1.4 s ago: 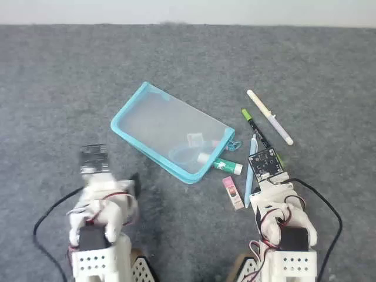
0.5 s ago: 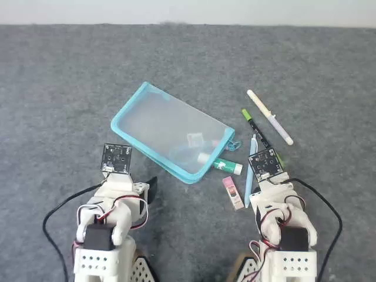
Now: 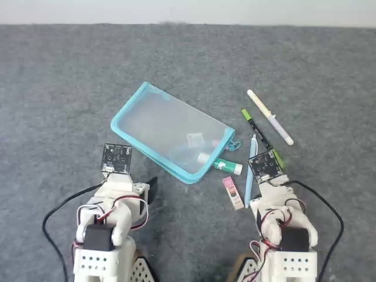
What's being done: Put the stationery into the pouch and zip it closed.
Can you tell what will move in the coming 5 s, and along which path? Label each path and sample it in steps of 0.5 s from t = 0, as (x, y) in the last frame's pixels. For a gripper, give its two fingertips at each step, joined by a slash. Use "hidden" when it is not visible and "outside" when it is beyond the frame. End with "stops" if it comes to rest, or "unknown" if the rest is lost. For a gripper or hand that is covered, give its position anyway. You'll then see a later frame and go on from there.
blue mesh zipper pouch: (173, 133) (173, 133) (173, 133) (171, 130) (166, 124) (160, 122) (156, 121) (161, 122) (158, 120) (154, 116) (159, 114)
right gripper: (263, 182)/(256, 188) (254, 165)/(244, 172) (245, 149)/(233, 156) (240, 136)/(225, 142) (241, 131)/(223, 131) (229, 129)/(210, 128) (219, 127)/(201, 126) (230, 125)/(211, 121) (225, 125)/(212, 121) (218, 112)/(212, 111) (221, 107)/(217, 106)

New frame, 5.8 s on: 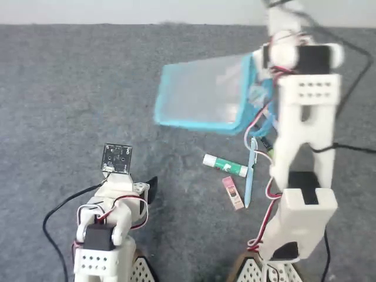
blue mesh zipper pouch: (208, 94) (248, 88) (231, 104) (225, 96) (216, 91) (216, 91) (216, 91) (219, 92) (222, 92) stops
white pastel pen: (270, 118) hidden (287, 114) (291, 113) stops
green and black marker: (263, 138) (270, 136) (279, 132) stops
right gripper: (261, 69)/(257, 69) (229, 82)/(224, 85) (185, 117)/(182, 121) (185, 115)/(180, 120) (185, 108)/(177, 116) (185, 116)/(174, 125) (197, 109)/(185, 116) (194, 113)/(182, 120) (190, 117)/(179, 125) (188, 121)/(177, 128) (206, 119)/(196, 125)

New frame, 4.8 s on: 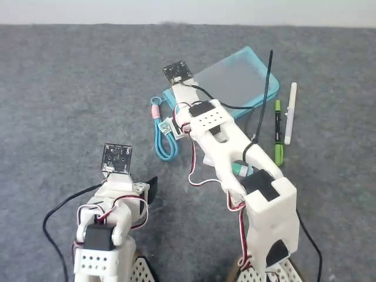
blue mesh zipper pouch: (222, 92) (227, 96) (236, 96) (236, 96) (236, 96) (238, 95) (242, 96) (240, 101) (236, 107) (230, 117) (228, 122)
left gripper: (119, 170)/(157, 177) (119, 170)/(157, 177) (119, 170)/(157, 177) (119, 170)/(157, 177) (119, 170)/(157, 177) (119, 170)/(157, 177) (119, 170)/(157, 177) (114, 162)/(150, 167) (101, 139)/(134, 141) (131, 130)/(165, 144) (154, 130)/(192, 149)
right gripper: (193, 120)/(182, 126) (227, 119)/(217, 123) (273, 110)/(263, 110) (238, 118)/(226, 119) (202, 126)/(189, 127) (190, 128)/(182, 129) (202, 124)/(198, 127) (211, 127)/(208, 130) (212, 139)/(208, 142) (214, 151)/(210, 155) (215, 156)/(211, 160)

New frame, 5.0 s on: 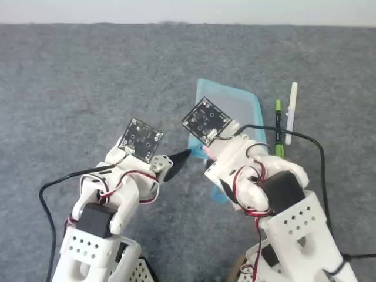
blue mesh zipper pouch: (228, 122) (224, 126) (226, 130) (232, 134) (238, 138) (233, 140) (231, 142) (241, 145) (229, 144) (193, 132) (164, 120)
white pastel pen: (291, 113) (291, 113) (291, 113) (292, 114) (294, 114) (295, 115) (297, 115) (301, 116) stops
green and black marker: (278, 132) (278, 132) (278, 132) (282, 133) (285, 134) (286, 134) stops
left gripper: (154, 130)/(192, 149) (157, 131)/(192, 152) (157, 127)/(192, 150) (160, 126)/(193, 150) (163, 129)/(197, 151) (149, 124)/(186, 139) (145, 126)/(182, 140) (168, 133)/(200, 159) (170, 138)/(191, 157) (147, 133)/(155, 137) (120, 126)/(126, 129)
right gripper: (215, 156)/(211, 160) (210, 163)/(206, 167) (209, 175)/(206, 180) (207, 182)/(204, 187) (204, 191)/(201, 196) (211, 191)/(209, 197) (221, 186)/(218, 191) (213, 196)/(211, 201) (211, 204)/(209, 210) (217, 195)/(214, 200) (229, 176)/(223, 181)

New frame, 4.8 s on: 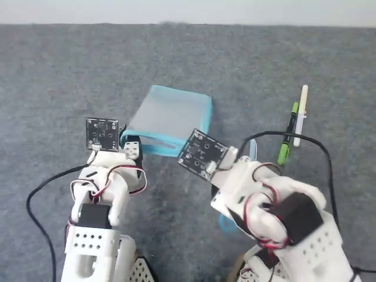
blue mesh zipper pouch: (168, 122) (157, 119) (151, 117) stops
white pastel pen: (301, 116) (301, 116) (301, 116) hidden hidden hidden (295, 118) (260, 133) (216, 151) (180, 164) (174, 150)
left gripper: (124, 126)/(130, 129) (114, 126)/(120, 129) (108, 126)/(114, 129) (108, 126)/(114, 129) (108, 126)/(114, 128) (109, 126)/(114, 128) (109, 126)/(115, 128) (109, 125)/(114, 127) (108, 123)/(113, 126) (108, 123)/(113, 125) (111, 125)/(117, 127)
right gripper: (218, 183)/(214, 187) (244, 165)/(236, 172) (272, 145)/(260, 151) (300, 121)/(286, 119) (304, 117)/(291, 115) (302, 119)/(292, 117) (299, 120)/(293, 119) (271, 139)/(266, 140) (236, 163)/(232, 166) (205, 179)/(202, 183) (195, 162)/(192, 166)

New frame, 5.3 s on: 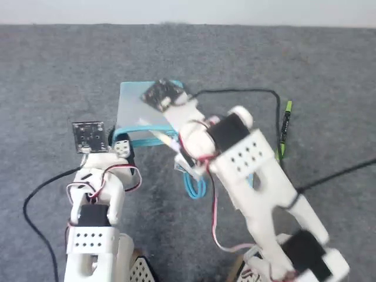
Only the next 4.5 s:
blue mesh zipper pouch: (152, 115) (155, 114) (154, 114) (150, 115) (150, 115) (150, 115) (150, 115) (150, 115) (155, 114) (163, 114)
white pastel pen: (170, 142) (156, 121) (151, 118) (149, 114) (149, 114) (149, 114) (149, 114) (149, 114) (151, 113) (155, 110)
light blue pen: (251, 172) (251, 172) (251, 172) (251, 172) (249, 173) (246, 171) (245, 154) (188, 163) (182, 162) (179, 152)
green and white glue stick: hidden (226, 165) (226, 165) (226, 165) (226, 165) (214, 167) (214, 167) hidden hidden hidden
left gripper: (113, 126)/(119, 128) (119, 126)/(124, 128) (115, 126)/(120, 128) (110, 126)/(115, 129) (110, 126)/(115, 129) (110, 126)/(115, 129) (110, 126)/(115, 129) (110, 126)/(115, 128) (118, 126)/(123, 129) (130, 129)/(136, 132)
right gripper: (189, 152)/(185, 156) (183, 122)/(172, 131) (225, 122)/(210, 130) (250, 171)/(234, 176) (253, 177)/(238, 182) (251, 175)/(245, 178) (252, 163)/(247, 165) (197, 167)/(193, 171) (190, 165)/(186, 169) (187, 156)/(183, 160)

